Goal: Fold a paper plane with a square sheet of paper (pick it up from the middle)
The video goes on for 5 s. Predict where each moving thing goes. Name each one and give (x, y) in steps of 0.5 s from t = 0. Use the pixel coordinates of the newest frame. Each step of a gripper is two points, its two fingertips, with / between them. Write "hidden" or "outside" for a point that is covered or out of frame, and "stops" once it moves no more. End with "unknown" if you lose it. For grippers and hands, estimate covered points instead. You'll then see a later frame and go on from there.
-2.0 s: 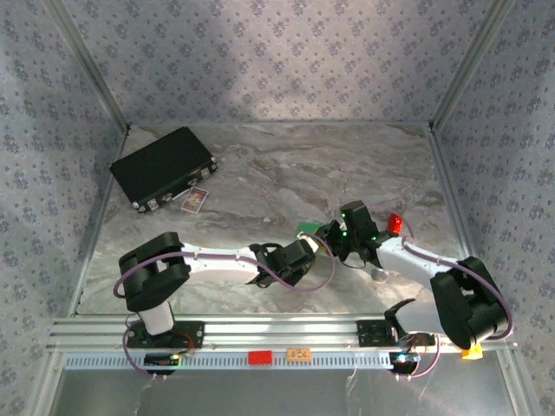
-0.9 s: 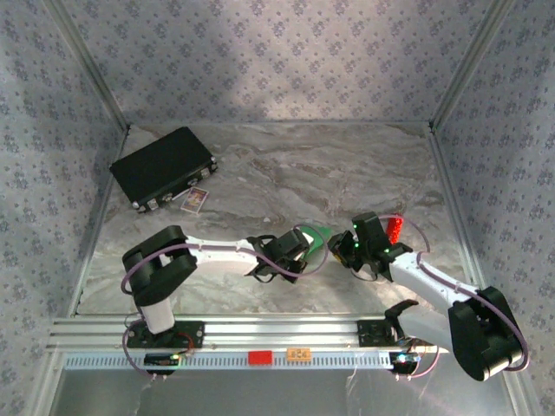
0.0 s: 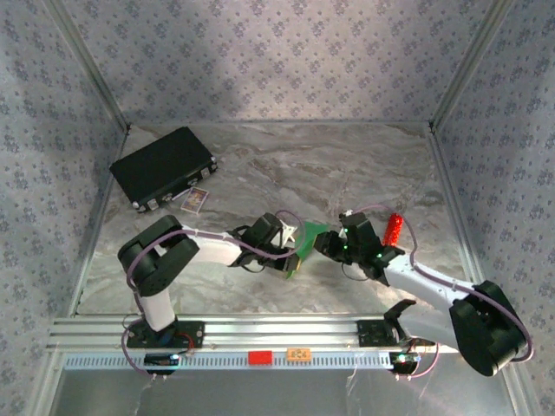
robot's right gripper: (315, 242)/(320, 245) (305, 245)/(307, 246) (305, 241)/(307, 242) (302, 239)/(304, 241) stops

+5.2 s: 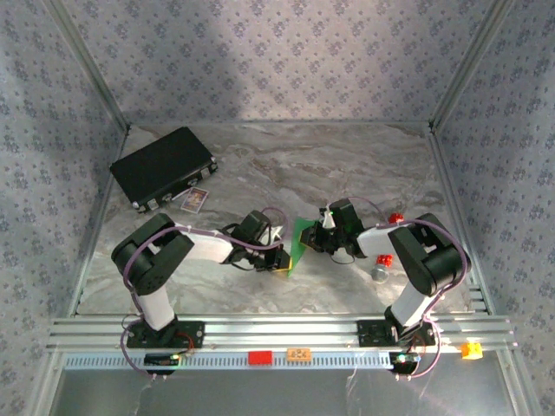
robot's left gripper: (290, 268)/(290, 268) (284, 268)/(287, 268) (300, 256)/(300, 256) (304, 259)/(304, 259) (298, 265)/(298, 265) (286, 278)/(286, 278) (287, 266)/(287, 266) (299, 255)/(299, 255) (296, 260)/(296, 260) (294, 266)/(294, 266) (294, 266)/(294, 266)

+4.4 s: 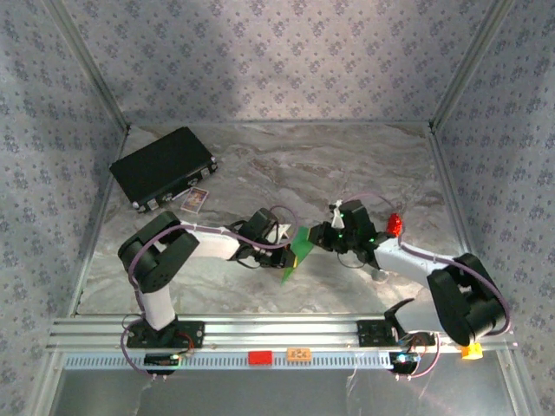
robot's right gripper: (308, 236)/(309, 237) (300, 251)/(301, 251) (307, 243)/(308, 244) (309, 234)/(310, 234) (305, 240)/(306, 241) (320, 230)/(321, 231) (317, 222)/(319, 223) (299, 255)/(299, 255) (299, 254)/(300, 254) (300, 253)/(300, 253) (295, 258)/(295, 258)

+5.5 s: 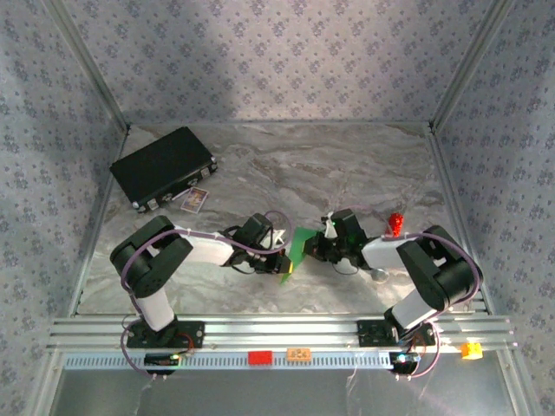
robot's left gripper: (290, 271)/(290, 271) (290, 271)/(290, 271) (290, 271)/(290, 271) (290, 271)/(290, 271) (290, 271)/(290, 271) (290, 271)/(290, 271) (291, 270)/(291, 270) (304, 259)/(305, 258) (295, 268)/(297, 267) (284, 278)/(284, 278) (277, 255)/(282, 255)
robot's right gripper: (303, 249)/(304, 249) (315, 238)/(316, 238) (326, 229)/(327, 230) (311, 234)/(313, 235) (322, 233)/(323, 234) (313, 229)/(314, 230) (309, 244)/(309, 244) (309, 244)/(309, 244) (309, 244)/(309, 244) (308, 244)/(308, 244) (309, 236)/(313, 238)

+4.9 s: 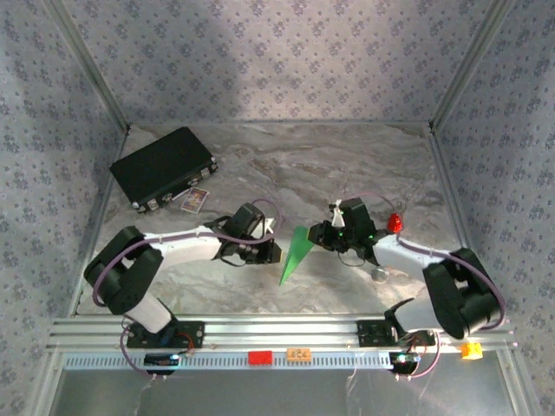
green folded paper: (299, 248) (299, 248) (299, 248) (299, 248) (301, 248) (302, 248) (294, 239) (285, 227) (270, 231) (269, 237) (269, 237)
robot's left gripper: (277, 260)/(280, 260) (282, 257)/(287, 256) (283, 260)/(288, 260) (285, 262)/(289, 262) (290, 265)/(294, 264) (293, 266)/(297, 266) (296, 266)/(297, 266) (283, 247)/(283, 247) (265, 249)/(265, 249) (264, 253)/(265, 253) (263, 254)/(266, 254)
robot's right gripper: (308, 236)/(311, 238) (308, 251)/(312, 253) (305, 255)/(310, 257) (303, 263)/(305, 264) (302, 264)/(305, 265) (302, 264)/(304, 265) (302, 263)/(304, 264) (308, 253)/(311, 254) stops

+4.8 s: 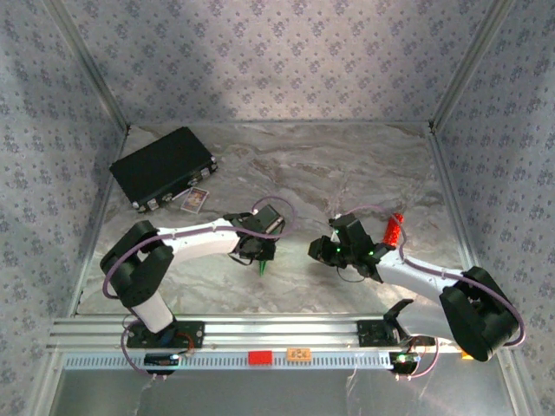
robot's left gripper: (263, 253)/(265, 254) (264, 254)/(267, 255) (264, 255)/(269, 256) (266, 254)/(273, 255) (267, 254)/(275, 254) (267, 254)/(276, 254) (267, 252)/(278, 252) (264, 237)/(277, 236) (220, 225)/(240, 222) (160, 222)/(191, 213) (148, 216)/(180, 209)
robot's right gripper: (309, 251)/(312, 252) (309, 251)/(312, 252) (309, 251)/(312, 253) (309, 251)/(313, 252) (312, 251)/(316, 253) (312, 251)/(316, 253) (313, 249)/(317, 251) (323, 245)/(329, 248) (353, 217)/(373, 224) (377, 214)/(403, 218) (373, 201)/(398, 202)

